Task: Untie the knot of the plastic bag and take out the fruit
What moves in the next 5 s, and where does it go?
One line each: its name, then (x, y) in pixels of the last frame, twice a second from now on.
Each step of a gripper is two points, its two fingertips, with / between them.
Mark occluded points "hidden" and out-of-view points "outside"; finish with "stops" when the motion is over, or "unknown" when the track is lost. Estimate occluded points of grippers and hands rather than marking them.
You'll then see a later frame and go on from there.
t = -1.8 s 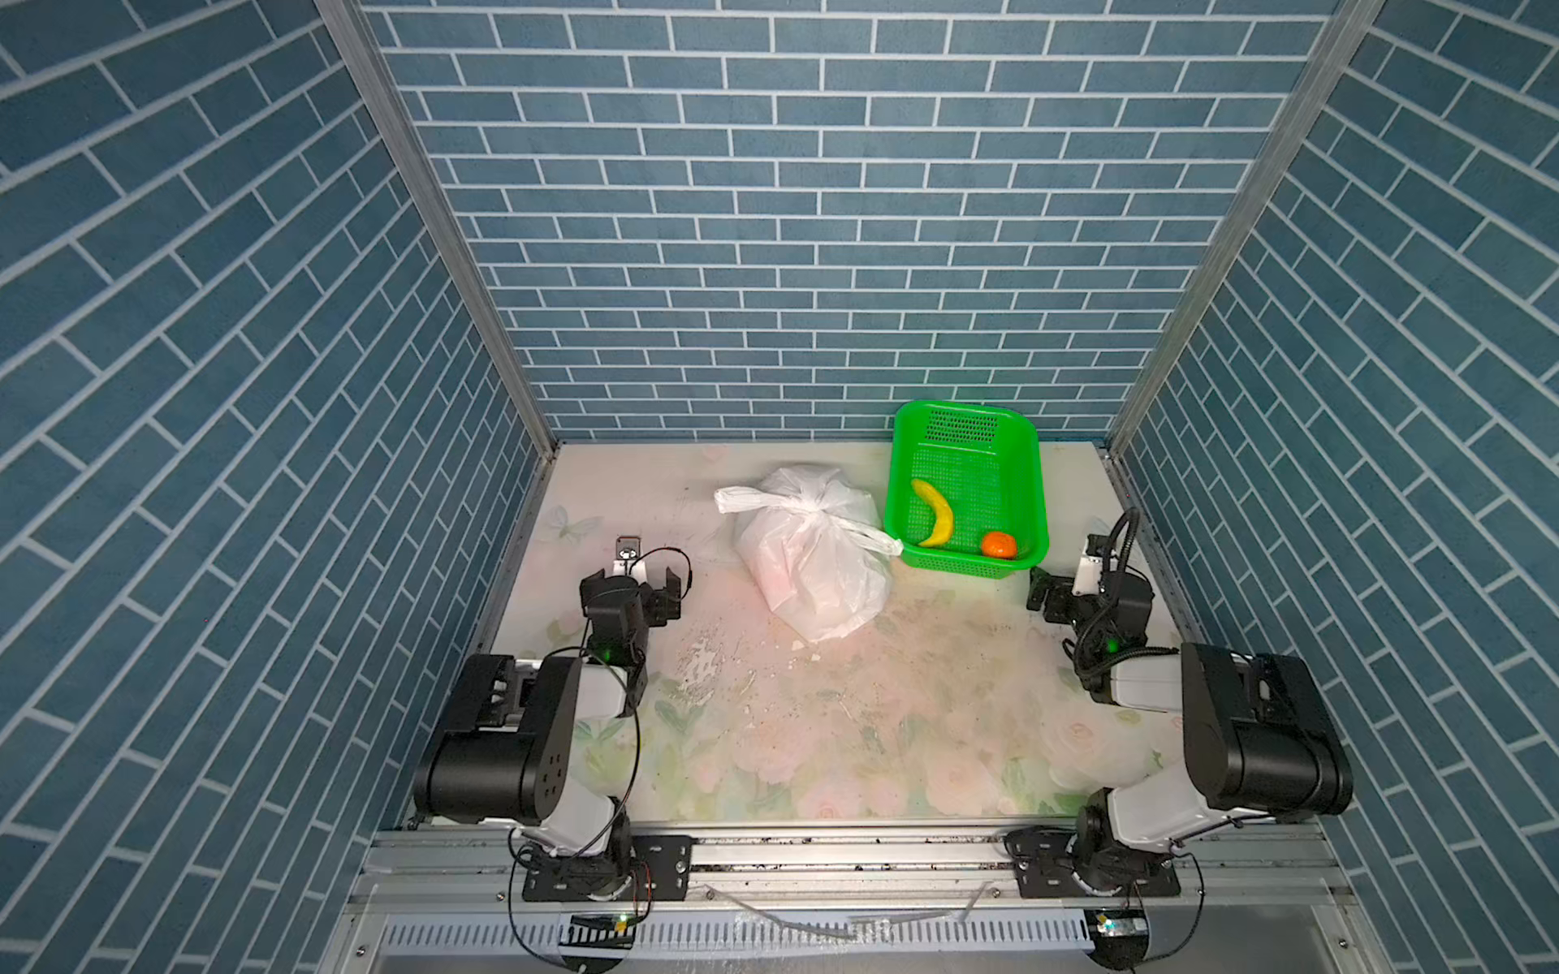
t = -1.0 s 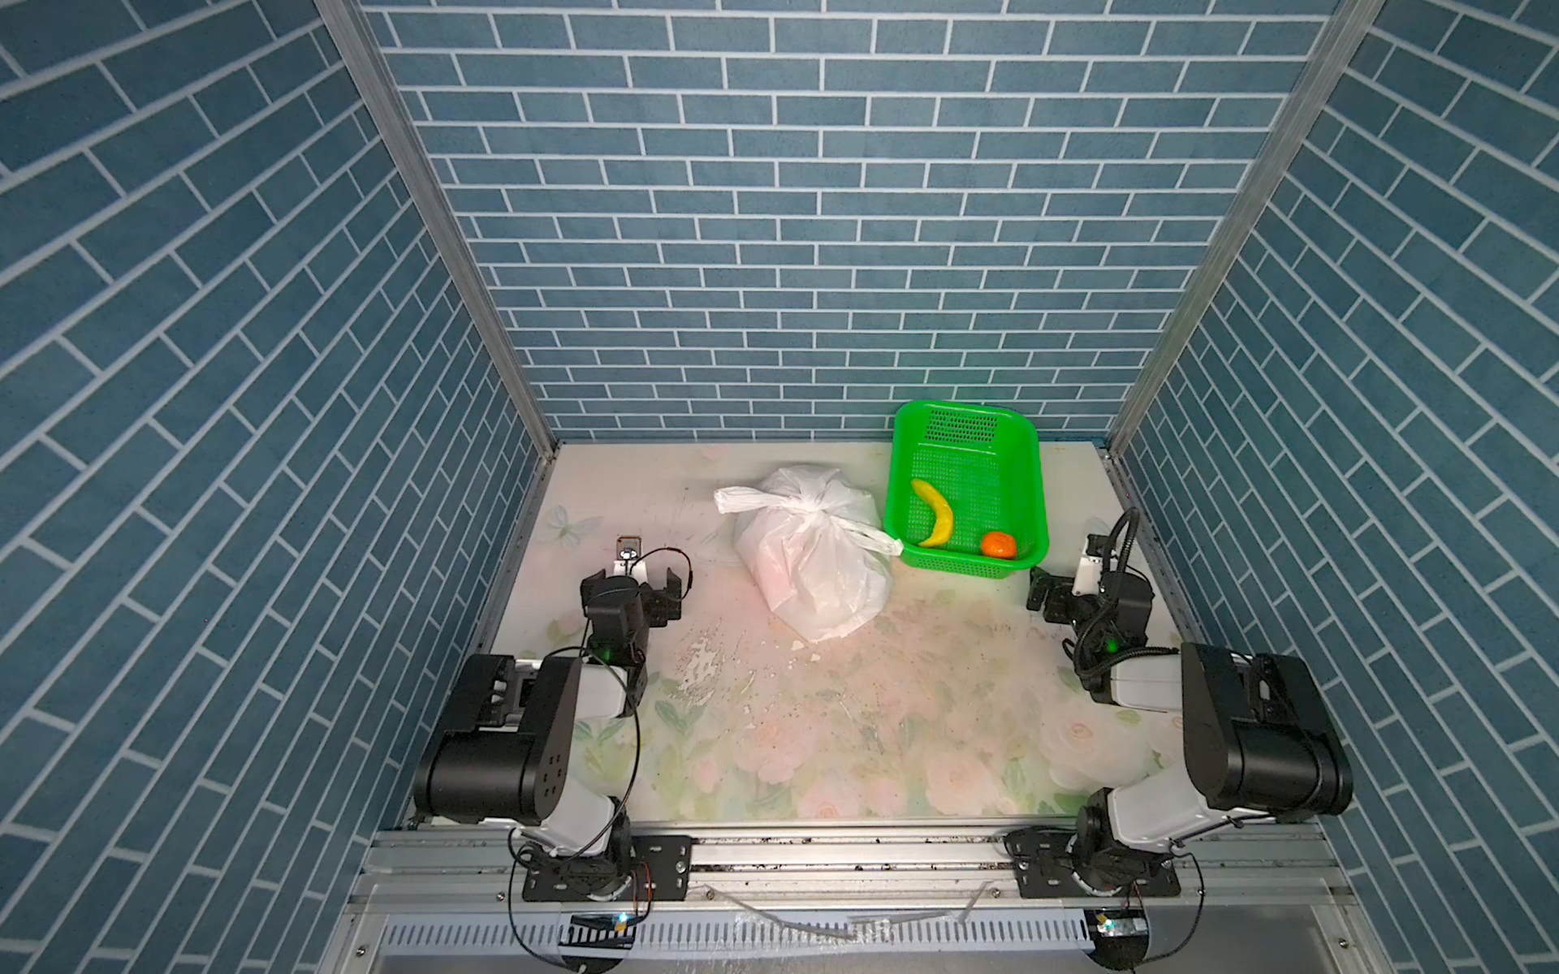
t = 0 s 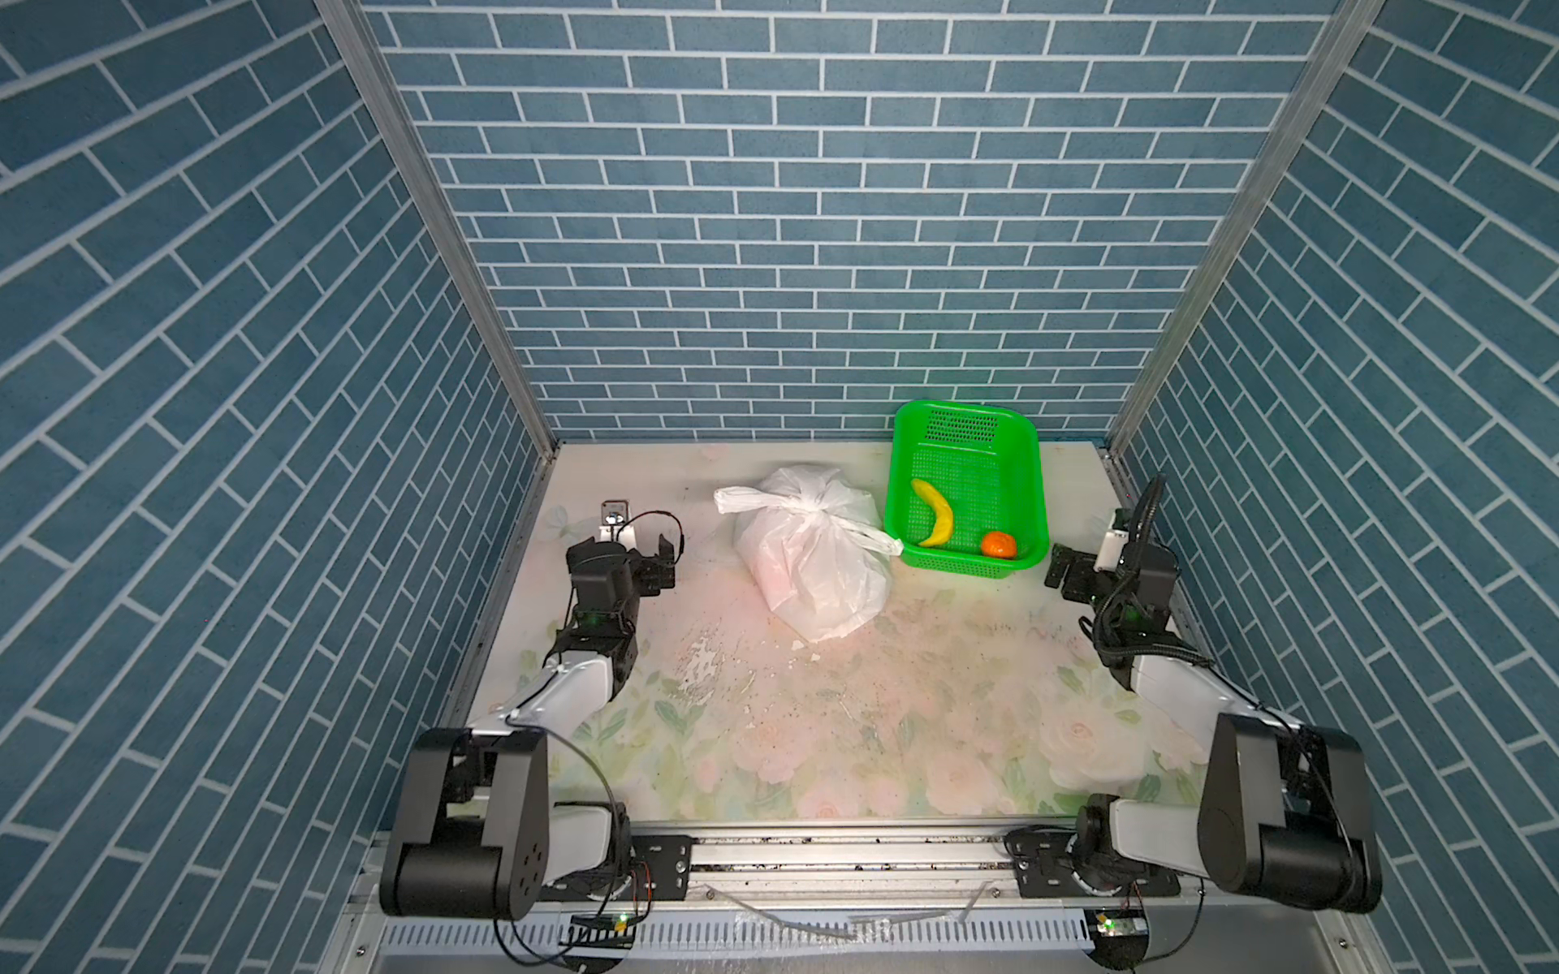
green plastic basket: (967, 489) (968, 490) (983, 492) (995, 494) (996, 494) (999, 494) (1013, 493) (1041, 496) (1069, 498) stops
yellow banana: (938, 511) (939, 512) (952, 519) (963, 524) (965, 524) (969, 525) (988, 528) (1012, 527) (1036, 526) hidden (1043, 526)
orange fruit: (999, 545) (1000, 546) (1016, 548) (1030, 550) (1033, 550) (1037, 549) (1047, 545) hidden hidden hidden (1116, 555)
robot's left gripper: (596, 540)/(660, 538) (629, 530)/(690, 527) (649, 530)/(708, 527) (652, 529)/(711, 527) (667, 535)/(724, 535) (674, 547)/(730, 547) (677, 553)/(732, 553) (682, 550)/(737, 551) (679, 552)/(735, 553) (684, 554)/(740, 555) (683, 571)/(740, 571)
robot's right gripper: (1055, 548)/(1116, 560) (1045, 501)/(1103, 515) (1034, 522)/(1092, 529) (1069, 525)/(1130, 531) (946, 486)/(999, 483) (907, 497)/(937, 496) (940, 507)/(948, 506) (998, 502)/(1007, 501) (969, 490)/(1004, 485) (861, 488)/(897, 476) (818, 492)/(846, 483)

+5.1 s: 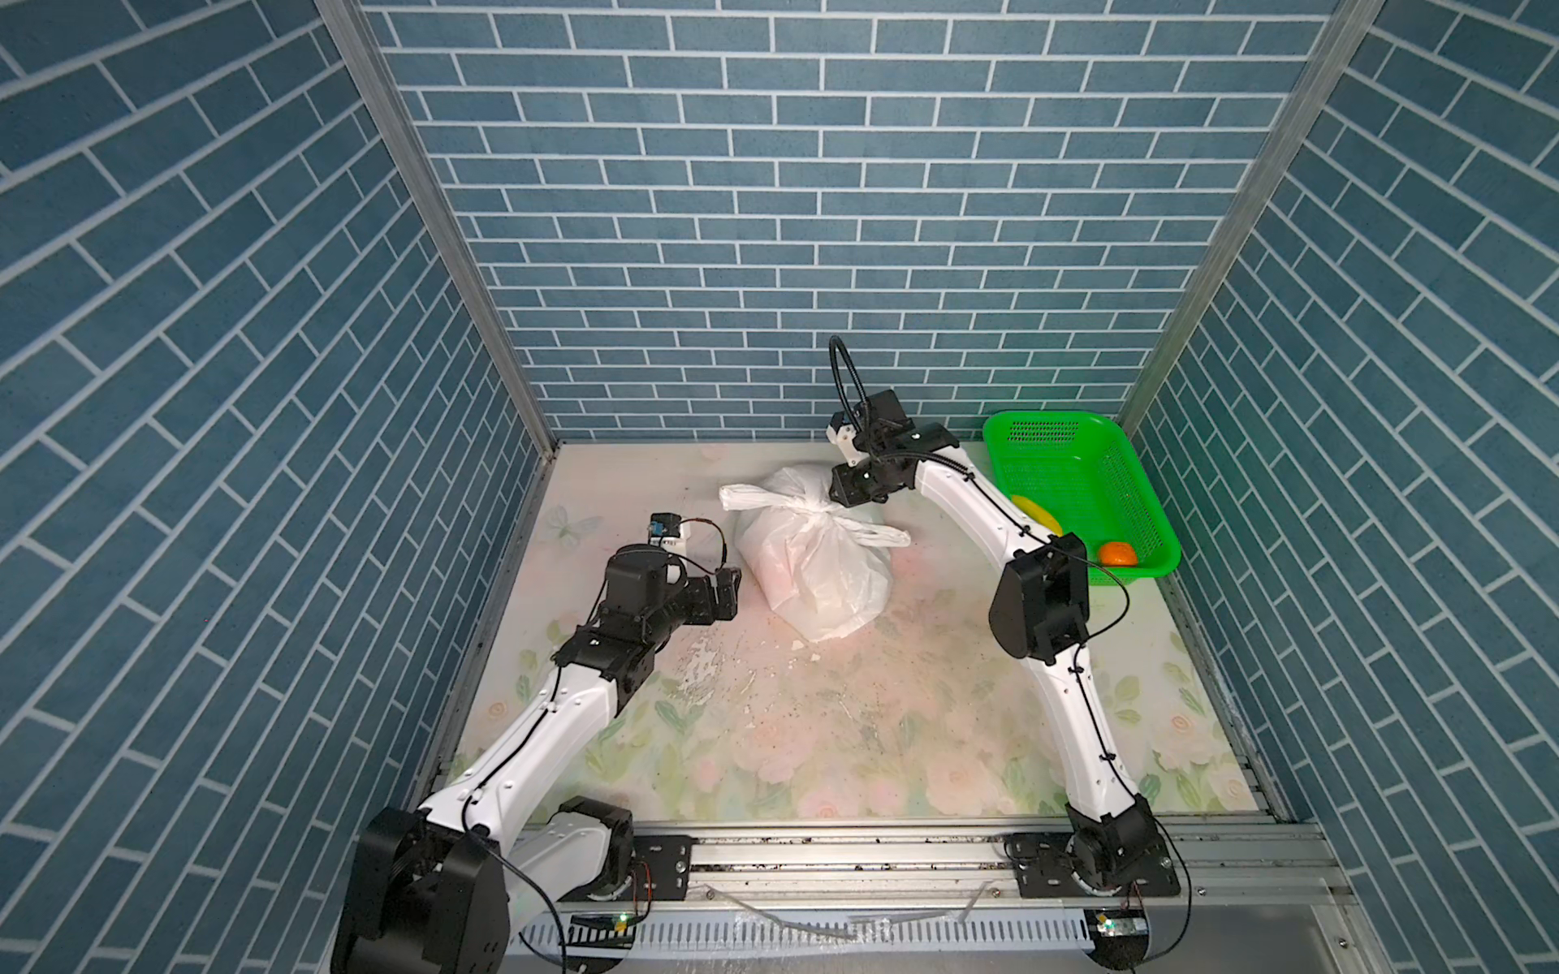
white plastic bag: (814, 553) (839, 584) (844, 629) (843, 653) (843, 653) (845, 646) (847, 638) (850, 636) (863, 634) (865, 630) (860, 617)
robot's left gripper: (683, 573)/(740, 573) (701, 578)/(757, 583) (748, 600)/(805, 618) (782, 608)/(829, 649) (815, 625)/(841, 655) (827, 625)/(828, 625) (829, 613)/(829, 613) (825, 608)/(825, 609) (791, 599)/(791, 599) (770, 607)/(770, 607) (781, 579)/(782, 580)
robot's right gripper: (829, 495)/(842, 492) (877, 549)/(878, 549) (872, 666)/(873, 666) (895, 656)/(917, 647) (884, 634)/(909, 623) (866, 624)/(894, 611) (854, 620)/(874, 609) (873, 607)/(875, 606) (967, 594)/(968, 594) (979, 606)/(1001, 606) (927, 610)/(969, 591)

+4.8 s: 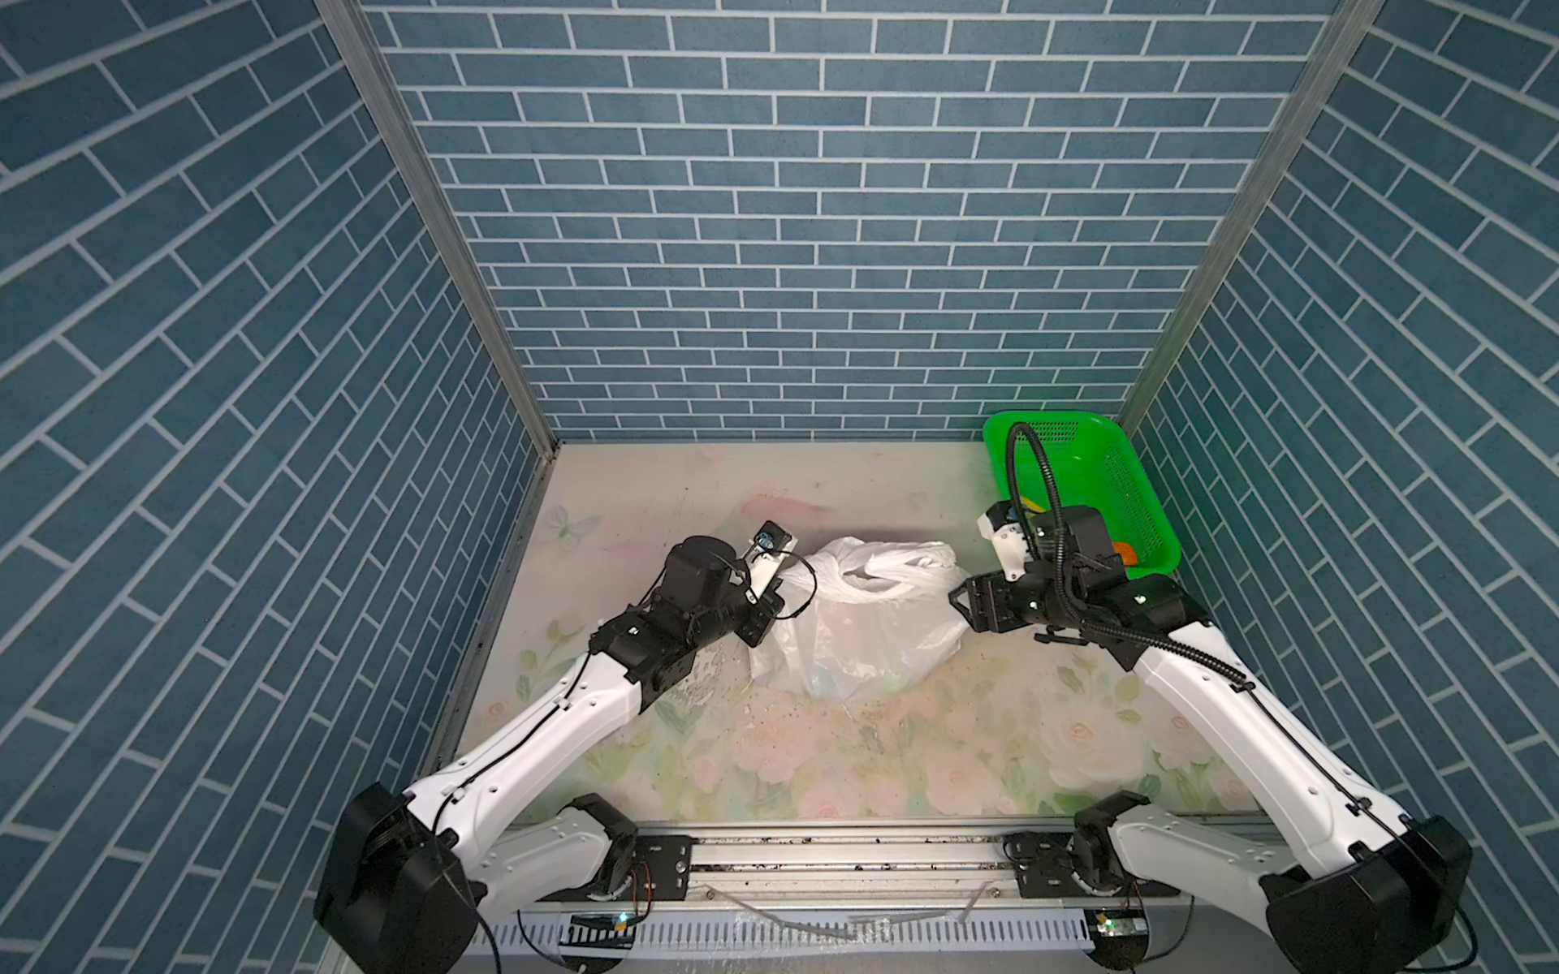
white plastic bag: (860, 618) (860, 614) (866, 612) (872, 610) (878, 608) (881, 607) (884, 624) (880, 641) stops
robot's left gripper: (780, 581)/(781, 581) (782, 580)/(783, 580) (769, 569)/(804, 600) (852, 572)/(894, 632) (869, 563)/(900, 607) (867, 576)/(868, 577) (792, 562)/(792, 562) (768, 632)/(769, 633) (766, 627)/(766, 628) (755, 608)/(755, 609) (770, 604)/(771, 605)
robot's right gripper: (950, 598)/(991, 588) (932, 578)/(976, 560) (959, 540)/(961, 540) (951, 531)/(953, 531) (956, 530)/(958, 530) (963, 527)/(965, 527) (989, 549)/(991, 549) (983, 642)/(985, 642) (954, 696)/(955, 696) (950, 644)/(993, 633) (883, 594)/(923, 565)

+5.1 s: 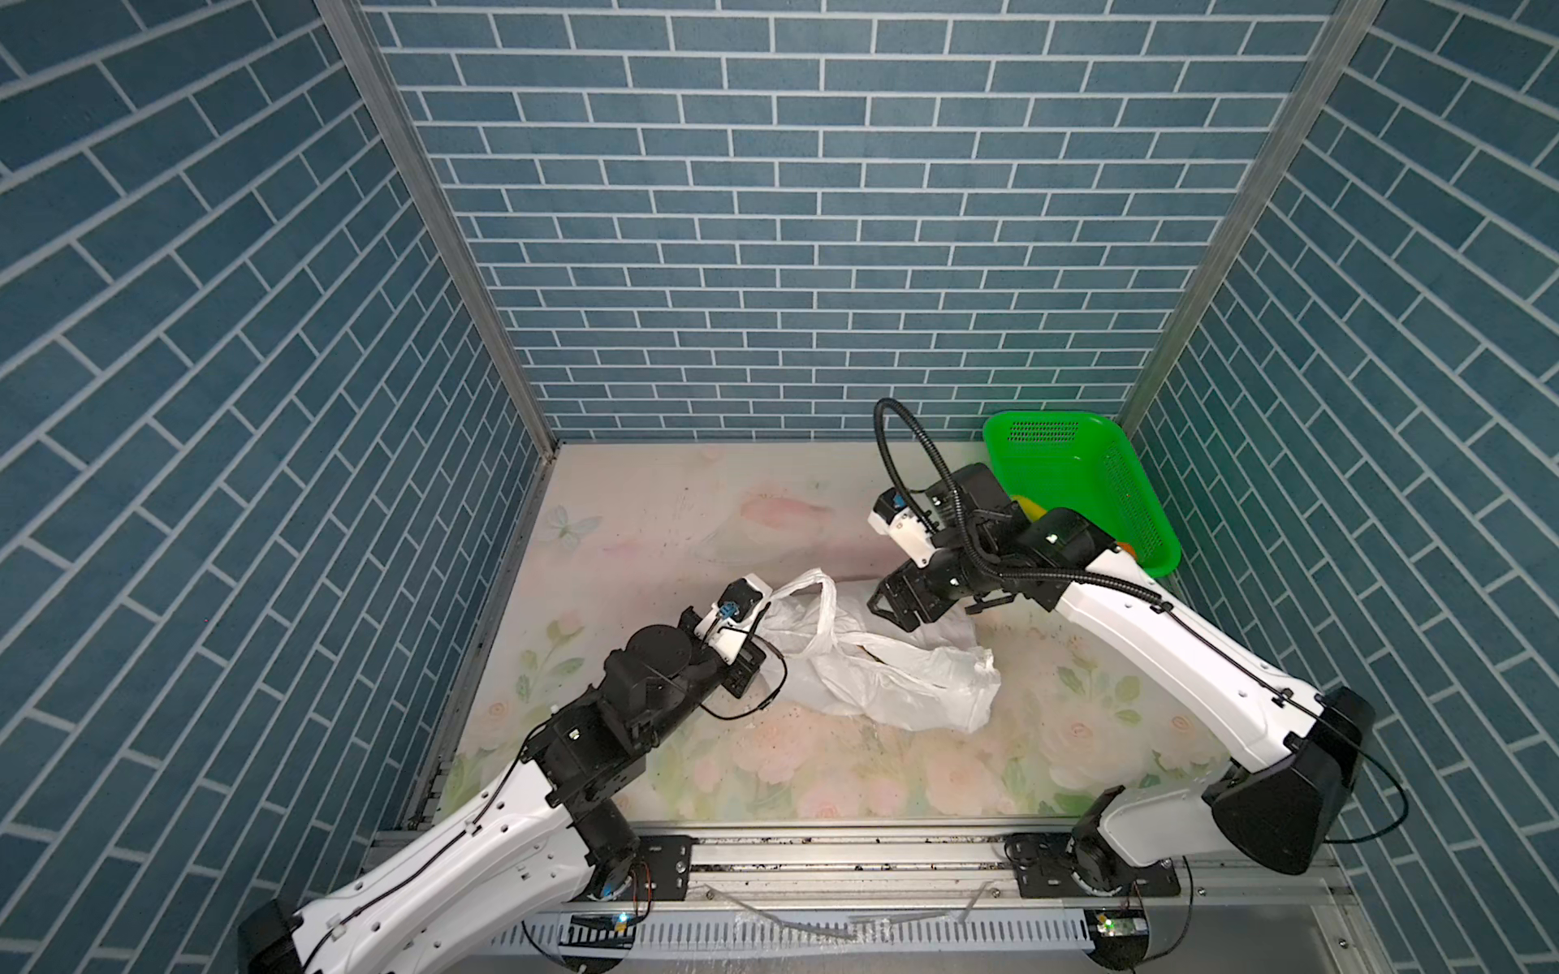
white plastic bag: (877, 653) (873, 653) (877, 648) (894, 645) (910, 641) (909, 637) (909, 636) (909, 638) (906, 636) (879, 623) (866, 613)
orange fruit: hidden (845, 638) (842, 625) hidden hidden hidden (891, 616) (889, 618) (889, 618) (867, 614) (839, 610)
small orange fruit: hidden hidden hidden hidden hidden hidden (879, 643) (879, 643) (877, 643) (860, 643) (843, 643)
dark avocado: hidden hidden (896, 636) (913, 649) (923, 659) (914, 655) (908, 655) (906, 655) (906, 655) (894, 640) (872, 629)
long yellow-green fruit: hidden hidden (882, 611) (897, 612) hidden hidden hidden (928, 638) (928, 638) (899, 618) (876, 602)
beige fruit: hidden hidden hidden hidden hidden hidden (862, 601) hidden hidden (828, 599) hidden
robot's left gripper: (768, 604)/(769, 605) (757, 607)/(757, 608) (724, 597)/(784, 638) (817, 599)/(877, 638) (785, 588)/(853, 606) (719, 579)/(789, 592) (776, 558)/(840, 596) (803, 548)/(864, 582) (806, 548)/(834, 558) (792, 556)/(793, 556) (785, 595)/(786, 595)
robot's right gripper: (870, 608)/(908, 576) (839, 647)/(863, 619) (869, 594)/(871, 593) (891, 565)/(892, 564) (919, 549)/(920, 549) (939, 557)/(941, 556) (929, 557)/(930, 557) (919, 557)/(921, 556) (915, 554)/(917, 553) (900, 529)/(901, 529) (854, 491)/(864, 485)

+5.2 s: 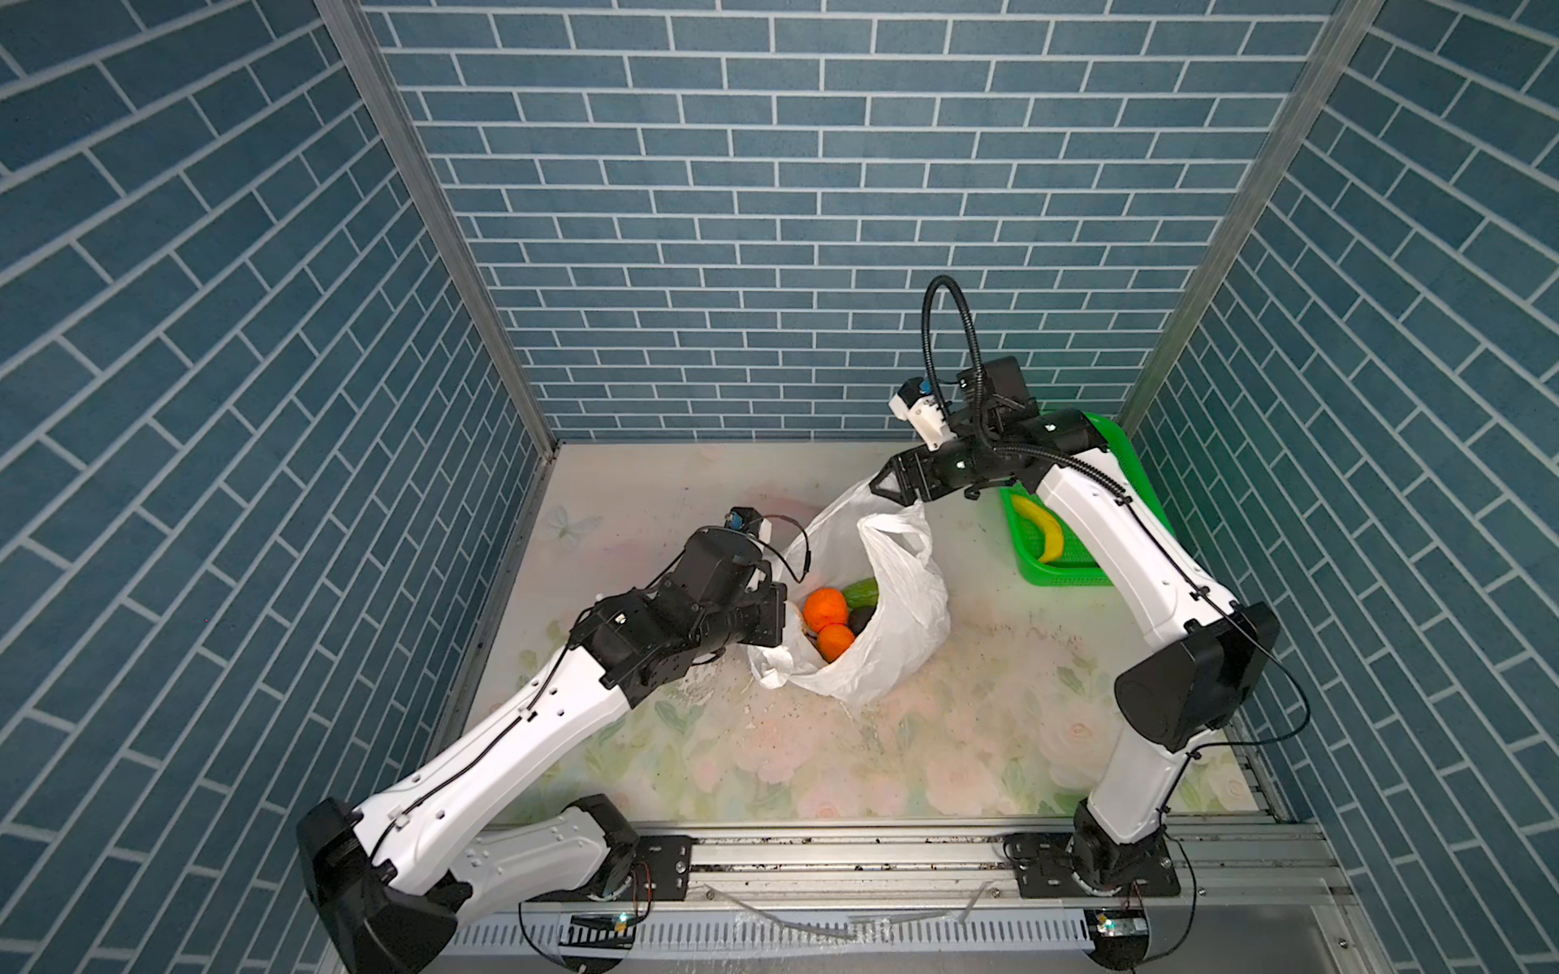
white plastic bag: (860, 609) (863, 607) (872, 614) (879, 615) (880, 611) (882, 604) (879, 607) (869, 620) (866, 634) (860, 646) (868, 659)
robot's left gripper: (781, 600)/(781, 600) (795, 596)/(795, 596) (802, 585)/(802, 585) (801, 581)/(802, 581) (805, 589)/(806, 589) (813, 588)/(814, 588) (808, 585)/(808, 585) (822, 582)/(822, 582) (783, 620)/(784, 620) (769, 636)/(770, 636) (757, 670)/(758, 670)
robot's right gripper: (871, 488)/(904, 474) (903, 486)/(943, 472) (840, 586)/(873, 576) (913, 575)/(960, 563) (935, 574)/(983, 567) (899, 585)/(947, 575) (871, 641)/(909, 627) (860, 731)/(898, 709) (826, 672)/(866, 655) (785, 677)/(821, 660) (776, 725)/(811, 702)

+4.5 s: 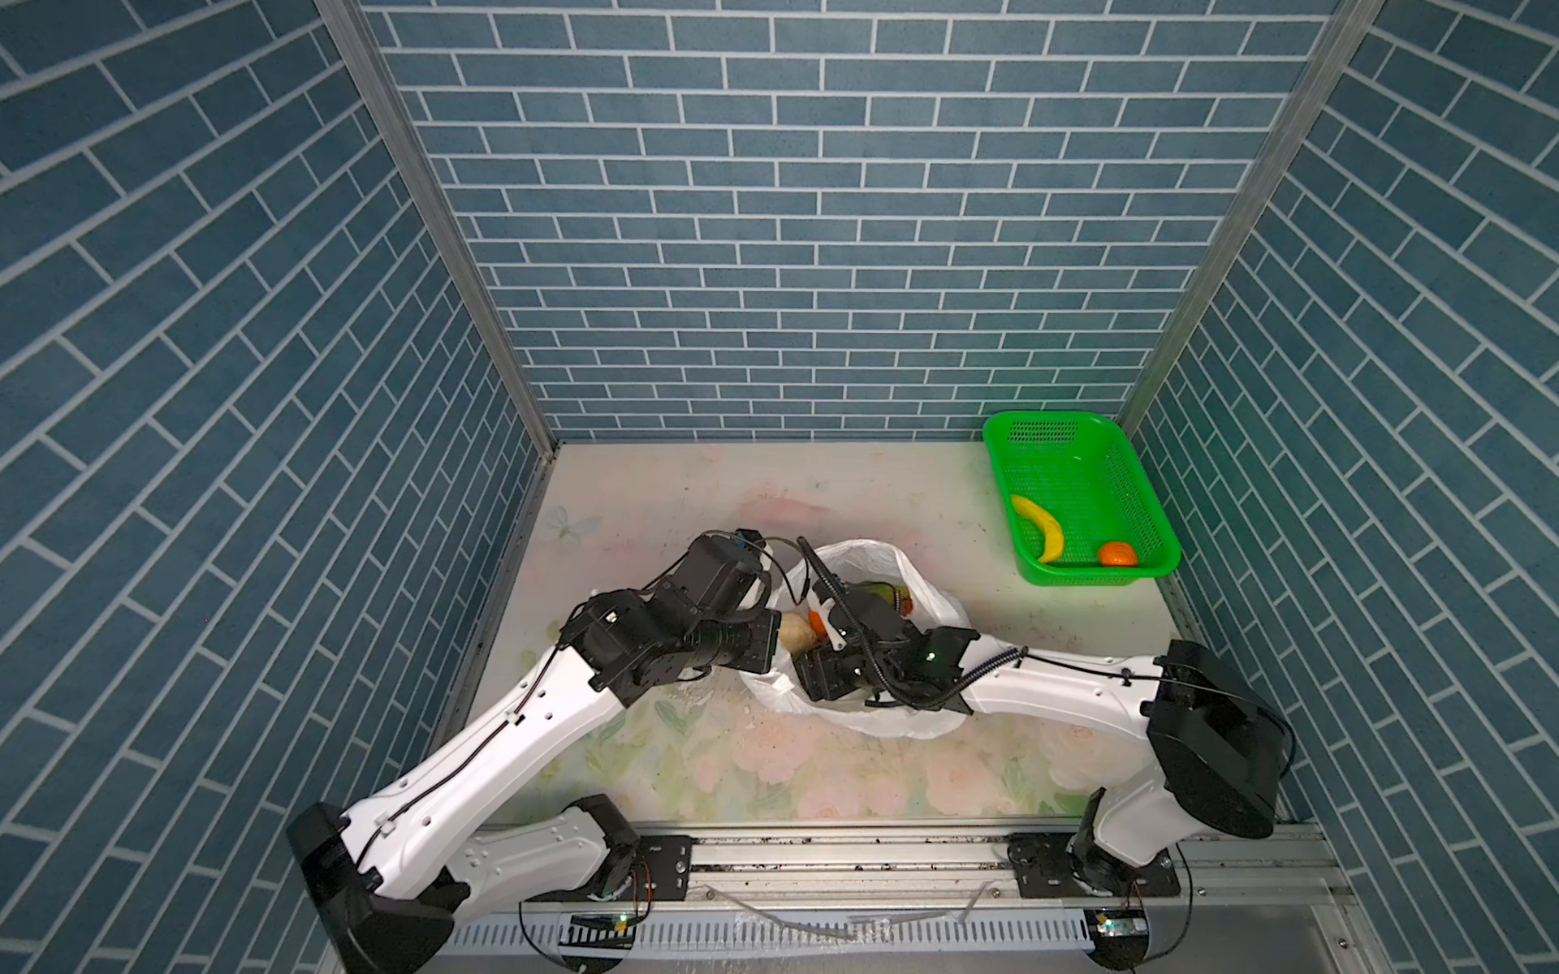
white plastic bag: (860, 645) (867, 658) (874, 671) stops
orange fruit: (823, 623) (828, 635) (833, 646) stops
red fruit: (904, 606) hidden hidden hidden (904, 633) (925, 633) (923, 631) (924, 634) (925, 636) (923, 636) hidden
robot's left gripper: (771, 635)/(772, 635) (757, 663)/(758, 663) (772, 685)/(772, 685) (797, 702)/(797, 703) (806, 687)/(806, 688) (815, 672)/(815, 673) (812, 690)/(813, 690) (808, 691)/(809, 691) (805, 683)/(806, 683) stops
robot's right gripper: (789, 671)/(826, 655) (773, 726)/(808, 702) (832, 685)/(877, 669) (914, 690)/(966, 690) (882, 686)/(936, 681) (857, 663)/(917, 661) (847, 676)/(902, 675) (850, 687)/(896, 687) (849, 696)/(893, 693) (843, 704)/(887, 695) (852, 686)/(897, 675)

